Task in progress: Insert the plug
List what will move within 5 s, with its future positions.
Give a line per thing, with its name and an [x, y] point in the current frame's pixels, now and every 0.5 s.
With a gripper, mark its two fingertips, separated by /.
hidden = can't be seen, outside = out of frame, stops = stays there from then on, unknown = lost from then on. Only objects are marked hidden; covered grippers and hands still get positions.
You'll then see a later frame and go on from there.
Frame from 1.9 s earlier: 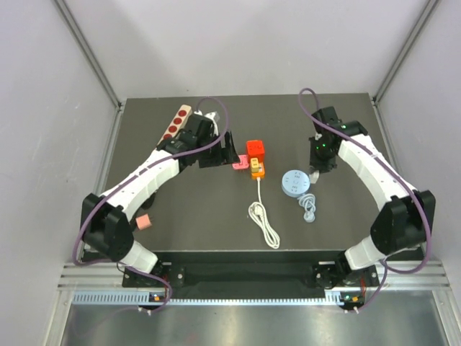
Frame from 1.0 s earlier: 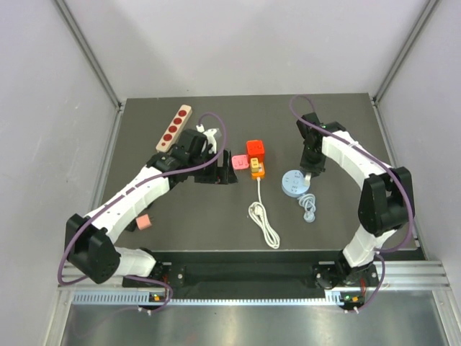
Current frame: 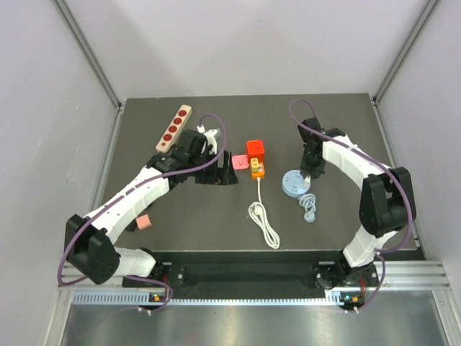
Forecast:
white plug adapter: [307, 179] [307, 179] [307, 180] [308, 181] [309, 181] [308, 182] hidden hidden [292, 192] [287, 193] [286, 193]
round blue power socket: [295, 183] [295, 183] [295, 183] [295, 183] [295, 183] [296, 184] [295, 184] [290, 189] [284, 195] [276, 200] [274, 200]
robot's left gripper: [218, 181]/[238, 182] [218, 181]/[238, 182] [218, 182]/[238, 182] [218, 182]/[238, 183] [220, 183]/[239, 184] [220, 183]/[239, 184] [221, 183]/[240, 184] [226, 187]/[243, 187] [251, 194]/[261, 193] [276, 196]/[278, 196] [271, 199]/[271, 199]
robot's right gripper: [307, 178]/[310, 178] [307, 176]/[310, 176] [307, 176]/[311, 177] [308, 176]/[312, 177] [310, 177]/[313, 178] [309, 178]/[312, 179] [306, 178]/[309, 179] [305, 182]/[308, 184] [296, 187]/[299, 188] [286, 191]/[289, 192] [284, 191]/[287, 193]

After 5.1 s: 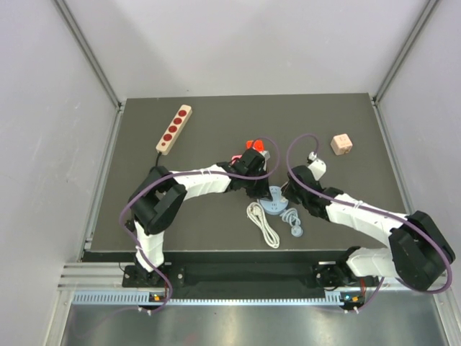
white plug adapter: [285, 192] [284, 197] [282, 204] [280, 207] [280, 208] [281, 211] [281, 214] hidden hidden hidden hidden
round blue power socket: [274, 200] [273, 201] [271, 206] [269, 211] [269, 212] [269, 214] [270, 215] [272, 218] [276, 220] [281, 222] [286, 224]
coiled white cable: [262, 224] [262, 224] [259, 225] [256, 226] stops
robot's left gripper: [271, 199]/[271, 199] [265, 195]/[265, 195] [260, 190]/[260, 190] [255, 191]/[255, 191] [262, 209]/[262, 209] [264, 207]/[264, 207] [264, 206]/[264, 206] [264, 206]/[264, 206] [257, 209]/[257, 209] [251, 202]/[251, 202] [249, 183]/[249, 183]
robot's right gripper: [284, 191]/[287, 193] [283, 192]/[286, 193] [282, 200]/[284, 202] [281, 206]/[284, 207] [282, 206]/[284, 208] [283, 209]/[285, 211] [282, 213]/[288, 217] [281, 214]/[284, 216] [297, 222]/[301, 223] [298, 220]/[306, 221] [296, 222]/[306, 223]

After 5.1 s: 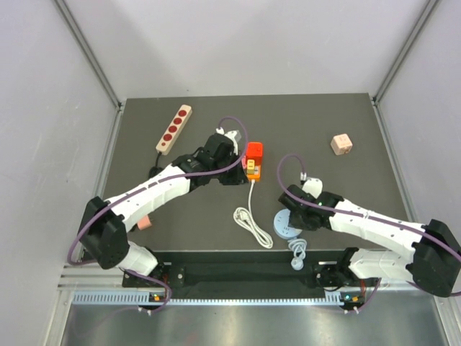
round blue power socket: [287, 224] [286, 220] [289, 199] [292, 178] [292, 172] stops
robot's left gripper: [248, 181]/[248, 181] [242, 179]/[242, 179] [238, 175]/[238, 175] [231, 171]/[231, 171] [230, 168]/[230, 168] [218, 157]/[229, 154] [222, 159]/[233, 157] [225, 163]/[233, 161] [210, 168]/[217, 166] [236, 175]/[240, 174] [237, 169]/[241, 168]
robot's right gripper: [294, 222]/[303, 223] [295, 219]/[299, 220] [299, 195]/[303, 195] [302, 172]/[305, 172] [300, 167]/[310, 167] [296, 147]/[318, 146] [290, 154]/[315, 153] [286, 159]/[310, 158] [284, 163]/[308, 161] stops

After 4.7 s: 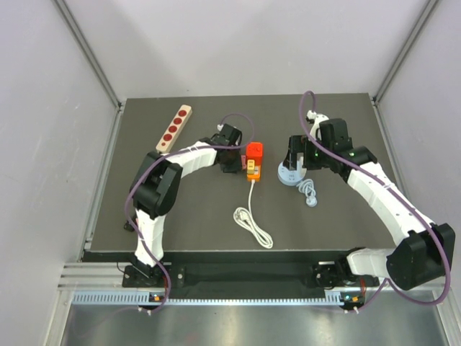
flat pink plug adapter: [238, 162] [238, 159] [246, 173] [253, 187] [260, 201] [261, 204] [262, 205] [262, 205] [275, 182] [286, 169] [286, 167]
robot's left gripper: [235, 171]/[241, 171] [237, 168]/[238, 168] [221, 186]/[223, 186] [245, 200]/[247, 201] [249, 208]/[251, 210] [250, 210]/[252, 212] [251, 210]/[252, 211] [250, 210]/[252, 212] [242, 201]/[254, 215] [231, 186]/[246, 200] [222, 181]/[239, 194]
robot's right gripper: [284, 164]/[308, 161] [284, 165]/[307, 162] [278, 168]/[300, 165] [260, 178]/[276, 176] [254, 191]/[263, 190] [253, 200]/[259, 200] [253, 207]/[258, 206] [252, 206]/[254, 206] [264, 186]/[265, 186] [287, 164]/[290, 164] [283, 167]/[286, 167]

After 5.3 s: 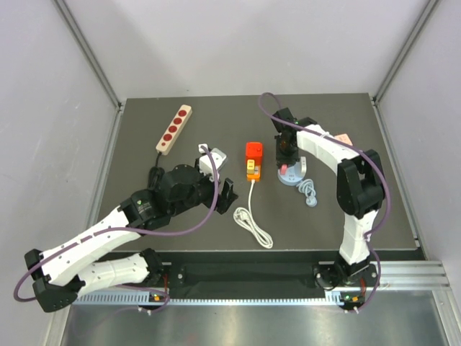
robot's left gripper: [221, 182]/[238, 195] [220, 181]/[237, 194] [220, 181]/[238, 194] [220, 182]/[237, 195] [221, 182]/[238, 195] [221, 182]/[238, 195] [194, 152]/[215, 153] [148, 170]/[165, 165] [161, 184]/[170, 180] [168, 163]/[183, 156] [184, 160]/[198, 153]
robot's right gripper: [281, 167]/[284, 167] [285, 166]/[288, 166] [283, 166]/[286, 167] [283, 167]/[286, 167] [281, 169]/[284, 169] [281, 168]/[284, 168] [269, 139]/[288, 139] [287, 145]/[313, 144] [347, 134]/[371, 142] [336, 142]/[360, 144] [332, 146]/[352, 146]

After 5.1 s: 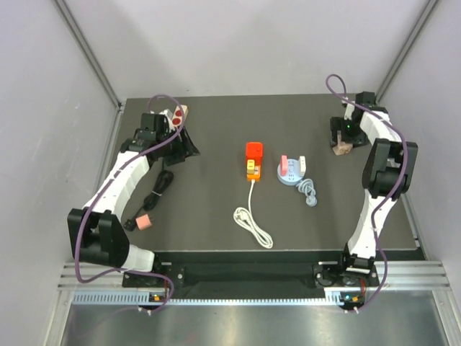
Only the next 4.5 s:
peach cube adapter: [341, 144] [332, 139] [289, 140] [248, 140] [240, 134] [232, 128] [230, 133] [228, 136] [227, 140] [228, 147]
robot's left gripper: [185, 159]/[198, 153] [192, 145]/[204, 139] [209, 136]/[219, 128] [198, 148]/[210, 145] [212, 140]/[228, 144] [223, 138]/[242, 145] [222, 138]/[242, 147] [222, 141]/[240, 149] [218, 146]/[236, 154] [219, 153]/[236, 161]
robot's right gripper: [331, 147]/[352, 147] [328, 142]/[341, 143] [264, 141]/[277, 132] [244, 147]/[257, 147] [234, 131]/[238, 141] [228, 128]/[228, 140] [225, 133]/[222, 145] [225, 137]/[222, 149] [221, 141]/[218, 153] [226, 146]/[221, 163]

